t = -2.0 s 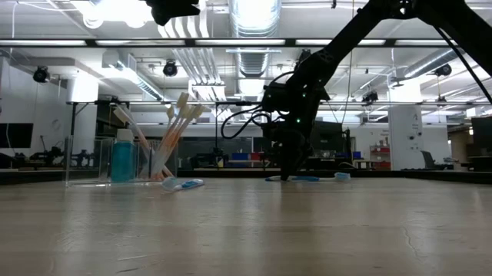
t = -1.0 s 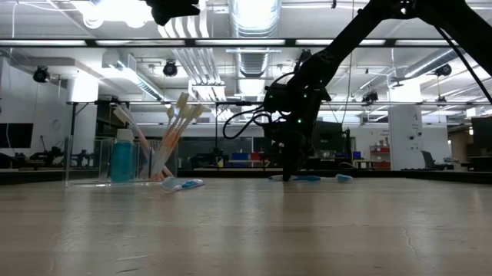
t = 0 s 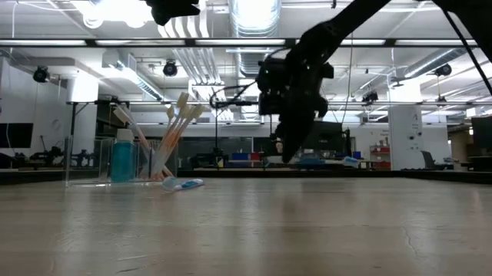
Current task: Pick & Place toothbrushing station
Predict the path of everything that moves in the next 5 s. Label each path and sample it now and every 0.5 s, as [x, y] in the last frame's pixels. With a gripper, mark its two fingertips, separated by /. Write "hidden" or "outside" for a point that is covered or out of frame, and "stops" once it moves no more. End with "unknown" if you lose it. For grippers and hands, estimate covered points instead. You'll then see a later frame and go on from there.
blue and white toothbrush: [312, 161] [303, 144] [303, 134] [343, 136] [367, 181] [361, 191] [346, 187] [343, 192] stops
robot's right gripper: [285, 162]/[285, 162] [282, 137]/[281, 137] [299, 129]/[296, 129] [359, 133]/[355, 132] [401, 190]/[399, 190] [388, 197]/[383, 196] [373, 188]/[366, 186] [375, 189]/[361, 185] [345, 154]/[319, 143] [274, 61]/[271, 71] [327, 122]/[333, 130]

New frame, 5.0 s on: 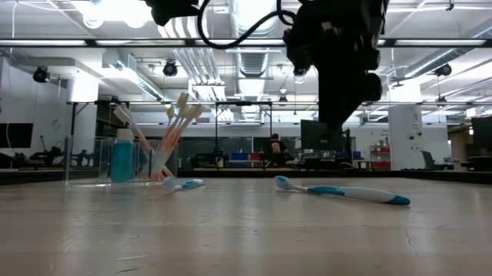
robot's right gripper: [327, 122]/[333, 130] [379, 157]/[390, 165] [374, 168]/[389, 181] [380, 186]/[397, 198] [381, 191]/[398, 202] [344, 161]/[359, 176] [344, 147]/[358, 163] [351, 125]/[362, 153] [372, 140]/[391, 176] [359, 145]/[382, 175] [359, 175]/[385, 202]

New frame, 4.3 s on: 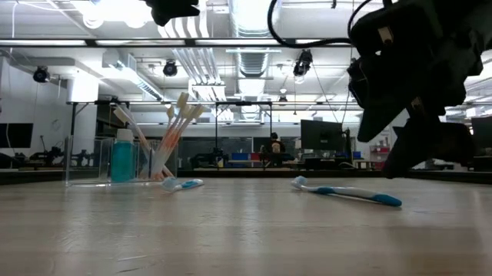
blue and white toothbrush: [345, 192] [345, 192] [345, 192] [345, 192] [345, 192] [345, 192] [347, 192] [351, 191] [354, 190] stops
robot's right gripper: [365, 142]/[386, 176] [362, 175]/[389, 202] [356, 172]/[383, 199] [362, 184]/[387, 207] [371, 188]/[391, 206] [329, 99]/[344, 126] [325, 157]/[343, 182] [357, 183]/[374, 200] [381, 161]/[394, 174] [391, 149]/[391, 153] [390, 179]/[389, 181]

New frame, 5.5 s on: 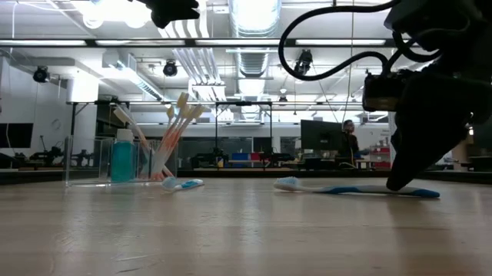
blue and white toothbrush: [357, 189] [357, 189] [356, 169] [356, 143] [355, 127] hidden hidden hidden hidden [288, 2] [292, 0]
robot's left gripper: [197, 15]/[196, 5] [197, 15]/[196, 5] [197, 15]/[196, 5] [197, 15]/[196, 5] [197, 15]/[196, 5] [197, 15]/[196, 5] outside outside outside stops
robot's right gripper: [392, 192]/[390, 195] [385, 199]/[383, 200] [385, 200]/[385, 201] [383, 191]/[383, 191] [346, 62]/[346, 63] outside outside [330, 2]/[330, 2] [311, 11]/[311, 11] [304, 12]/[305, 12] [307, 10]/[307, 10]

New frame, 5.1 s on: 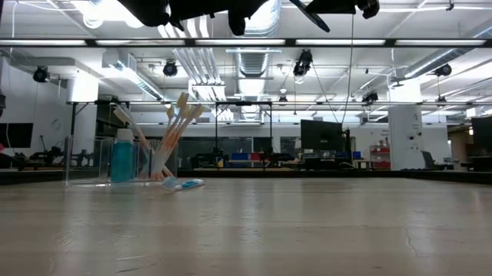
blue and white toothbrush: [293, 0] [289, 5] [285, 10] [284, 12] [285, 12] [235, 14] [183, 21] [153, 36] [128, 53] [106, 71] [93, 95]
robot's left gripper: outside outside outside outside outside [246, 3]/[247, 1] outside outside [136, 7]/[138, 5] [116, 36]/[118, 34] [107, 60]/[109, 59]
robot's right gripper: [307, 10]/[308, 10] [307, 10]/[308, 11] [306, 9]/[307, 9] outside outside outside [329, 5]/[329, 5] stops

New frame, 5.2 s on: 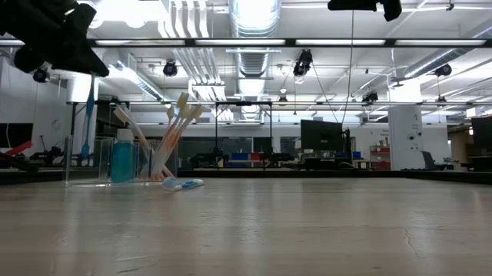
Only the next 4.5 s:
blue and white toothbrush: [90, 107] [86, 115] [87, 115] [85, 118] [86, 125] [101, 141] [98, 144] stops
robot's left gripper: [105, 70]/[107, 69] [102, 79]/[104, 78] [105, 77]/[107, 76] [104, 80]/[106, 79] [99, 86]/[104, 84] [105, 66]/[114, 60] [128, 11]/outside [140, 35]/[153, 21] [161, 85]/[178, 73] [169, 94]/[187, 82]

